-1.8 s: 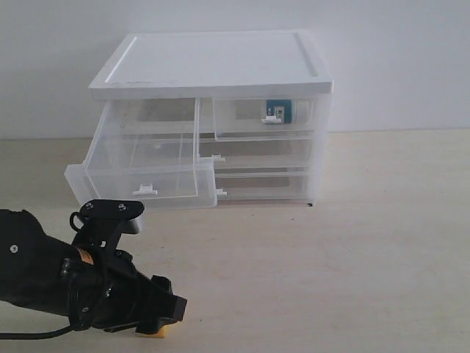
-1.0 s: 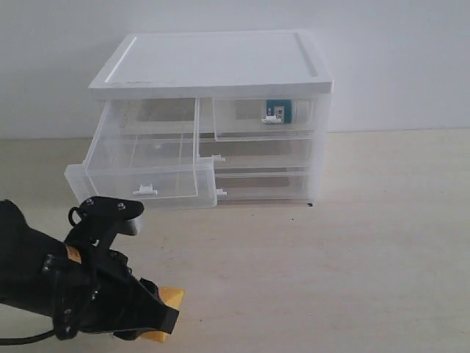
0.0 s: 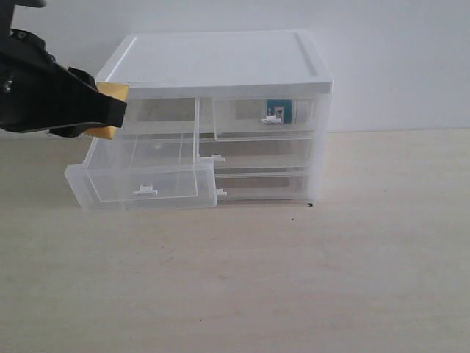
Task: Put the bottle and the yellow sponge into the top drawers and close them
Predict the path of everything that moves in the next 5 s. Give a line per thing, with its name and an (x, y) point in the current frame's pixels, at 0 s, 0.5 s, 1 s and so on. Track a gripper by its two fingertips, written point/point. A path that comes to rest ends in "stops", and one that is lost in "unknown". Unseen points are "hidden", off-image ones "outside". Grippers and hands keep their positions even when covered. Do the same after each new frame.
yellow sponge: (105, 110) (132, 122) (156, 141) (158, 151) (157, 153) (157, 153) (157, 153) (159, 144) (161, 133) (164, 120) (167, 109)
small clear plastic drawer: (145, 156) (145, 156) (145, 156) (145, 156) (145, 156) (145, 156) (145, 156) (149, 144) (152, 134) (156, 124) (160, 116)
robot's left gripper: (85, 115)/(117, 123) (116, 118)/(145, 121) (141, 146)/(167, 148) (131, 119)/(172, 120) (125, 138)/(129, 139) (135, 211)/(137, 213) (112, 230)/(113, 233) (125, 187)/(127, 190) (127, 159)/(129, 162) (135, 147)/(137, 150) (142, 112)/(144, 115)

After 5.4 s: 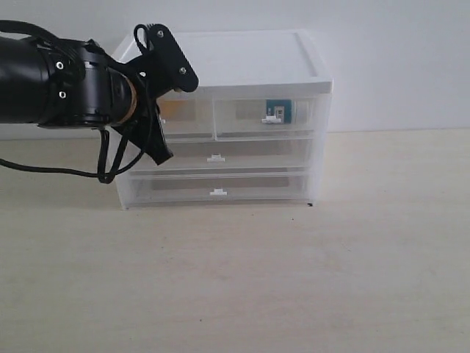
robot's left gripper: (143, 113)/(145, 116) (145, 128)/(147, 130) (92, 132)/(95, 133) outside outside outside outside outside outside outside outside

